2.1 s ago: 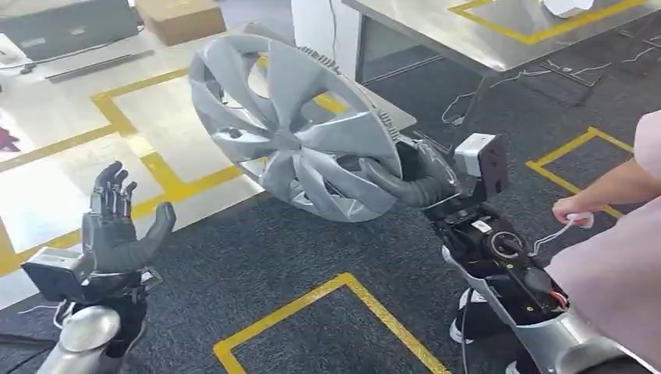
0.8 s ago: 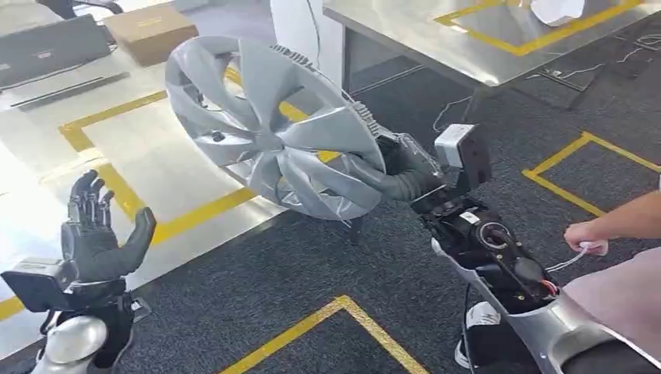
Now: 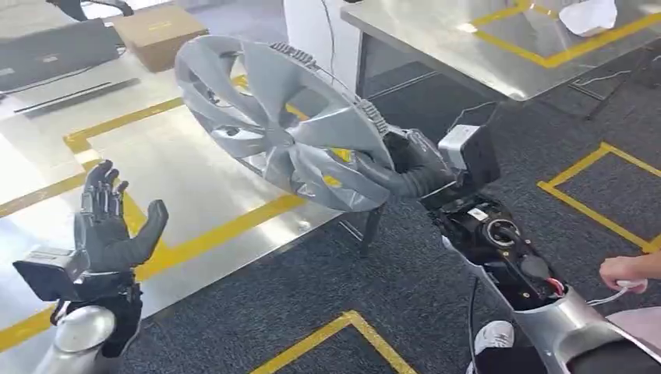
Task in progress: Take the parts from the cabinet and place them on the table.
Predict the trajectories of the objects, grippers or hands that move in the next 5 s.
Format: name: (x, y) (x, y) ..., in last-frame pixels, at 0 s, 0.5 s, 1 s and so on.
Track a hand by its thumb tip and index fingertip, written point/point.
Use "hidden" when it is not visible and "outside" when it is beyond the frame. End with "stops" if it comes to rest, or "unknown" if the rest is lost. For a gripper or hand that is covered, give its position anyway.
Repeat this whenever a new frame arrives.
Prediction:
silver wheel cover: (284, 124) (248, 103) (241, 96) (226, 95) (214, 100) (224, 124) (234, 148) (243, 169) (242, 175) (242, 182) (241, 182)
left robot hand: (157, 202)/(107, 163) (139, 194)/(84, 156) (158, 193)/(107, 154) (165, 190)/(114, 150) (167, 187)/(116, 146) (165, 186)/(116, 146) (164, 185)/(116, 146) (160, 184)/(115, 147) (149, 187)/(109, 151) (137, 189)/(104, 155) (120, 197)/(100, 163)
right robot hand: (354, 156)/(356, 121) (308, 131)/(310, 100) (287, 121)/(284, 90) (269, 122)/(265, 93) (252, 131)/(248, 104) (240, 154)/(233, 128) (229, 178)/(218, 152) (221, 195)/(208, 169) (225, 188)/(215, 153) (229, 181)/(222, 138) (290, 156)/(267, 129)
human hand: (637, 281)/(615, 287) (642, 292)/(621, 297) (651, 296)/(628, 301) (650, 294)/(627, 299) (647, 292)/(624, 297) outside outside outside outside outside outside

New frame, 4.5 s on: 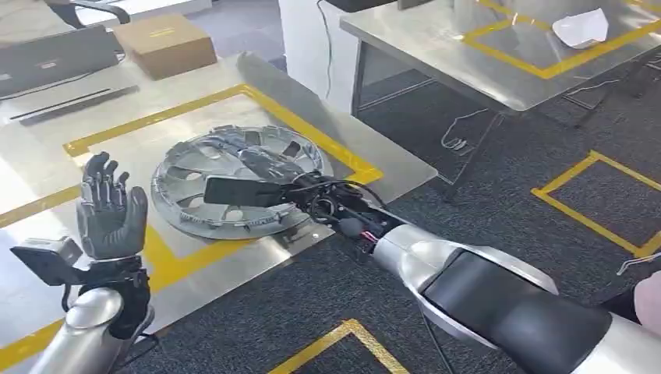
silver wheel cover: (242, 182) (241, 182) (238, 184) (225, 189) (213, 193) (153, 218) (94, 243) (49, 271) (26, 287) (5, 318) (0, 350)
left robot hand: (137, 189)/(104, 155) (120, 197)/(100, 163) (106, 203)/(98, 169) (107, 199)/(105, 165) (107, 195)/(112, 161) (106, 194)/(109, 162) (104, 194)/(106, 163) (89, 197)/(92, 166) (104, 195)/(108, 161) (92, 199)/(100, 167) (103, 195)/(113, 161)
right robot hand: (229, 181)/(222, 138) (290, 156)/(267, 129) (344, 137)/(306, 122) (373, 141)/(325, 122) (401, 145)/(343, 123) (399, 145)/(342, 123) (398, 145)/(340, 124) (388, 148)/(330, 126) (404, 150)/(346, 125) (392, 149)/(331, 125) (412, 150)/(349, 127)
human hand: outside outside outside outside (653, 231)/(633, 238) (599, 203)/(579, 210) (545, 175)/(526, 182) (491, 156)/(472, 163) (458, 150)/(440, 157) (390, 142)/(374, 149) (342, 153)/(326, 162)

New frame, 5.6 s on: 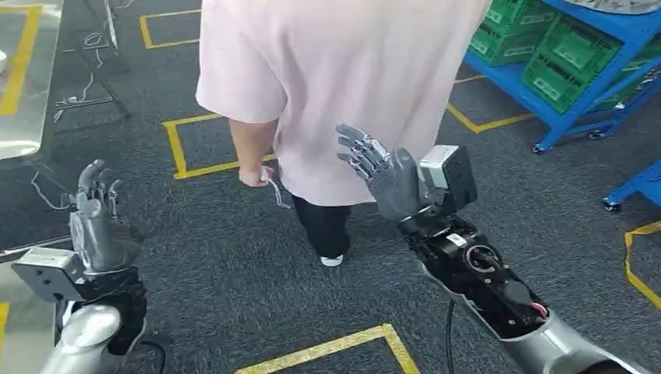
left robot hand: (93, 201)/(100, 162) (107, 196)/(116, 157) (100, 201)/(107, 163) (93, 207)/(98, 169) (86, 212)/(90, 176) (81, 210)/(85, 174) (75, 209)/(81, 172) (91, 201)/(98, 162) (85, 200)/(94, 161) (77, 202)/(86, 164) (80, 201)/(88, 165)
right robot hand: (402, 151)/(339, 128) (420, 152)/(357, 128) (411, 154)/(348, 130) (402, 156)/(339, 132) (393, 158)/(329, 134) (386, 154)/(322, 130) (379, 150)/(314, 125) (400, 153)/(339, 129) (396, 152)/(337, 129) (383, 153)/(325, 129) (384, 156)/(327, 131)
human hand: (268, 174)/(253, 184) (246, 177)/(230, 188) (176, 200)/(161, 212) (107, 224)/(92, 237) (37, 247)/(23, 261) (36, 220)/(31, 223) (35, 192)/(40, 185) (28, 222)/(37, 213) outside outside outside

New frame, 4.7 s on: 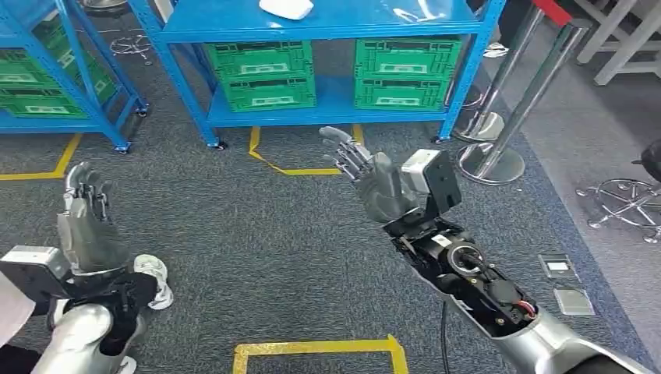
left robot hand: (77, 202)/(86, 165) (82, 200)/(90, 164) (103, 198)/(116, 160) (84, 204)/(93, 165) (103, 204)/(111, 168) (95, 207)/(101, 173) (96, 203)/(103, 170) (95, 200)/(102, 168) stops
right robot hand: (380, 155)/(322, 130) (386, 157)/(329, 132) (398, 161)/(342, 136) (384, 155)/(327, 131) (399, 157)/(339, 132) (388, 158)/(330, 133) (386, 160)/(328, 136) (383, 162)/(326, 138) (379, 161)/(324, 138) (381, 161)/(326, 139) (384, 158)/(329, 135)

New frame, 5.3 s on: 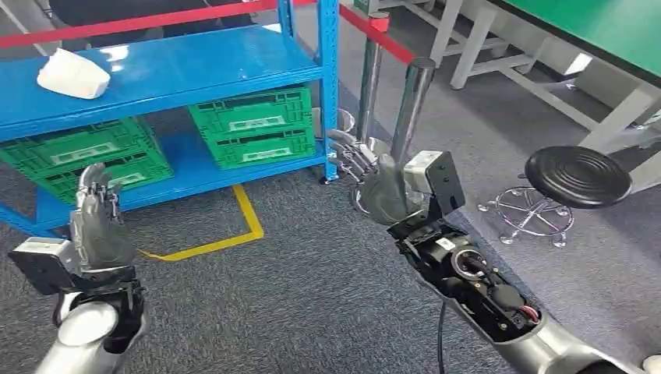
right robot hand: (385, 157)/(329, 133) (388, 158)/(334, 134) (389, 158)/(334, 134) (390, 159)/(336, 135) (396, 162)/(339, 138) (397, 162)/(343, 138) (379, 160)/(323, 139) (378, 161)/(322, 138) (378, 163)/(322, 138) (384, 163)/(328, 139) (387, 160)/(331, 138)

